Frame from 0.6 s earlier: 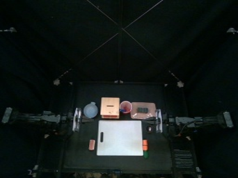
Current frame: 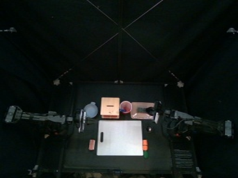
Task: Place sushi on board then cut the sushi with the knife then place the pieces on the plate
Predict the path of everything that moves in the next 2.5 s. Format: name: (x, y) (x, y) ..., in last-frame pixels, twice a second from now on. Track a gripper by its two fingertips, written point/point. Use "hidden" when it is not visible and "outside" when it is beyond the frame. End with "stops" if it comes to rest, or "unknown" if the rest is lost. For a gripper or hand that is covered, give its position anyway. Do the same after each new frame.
right gripper: (143, 112)/(143, 113) (143, 111)/(142, 113) (144, 108)/(141, 116) stops

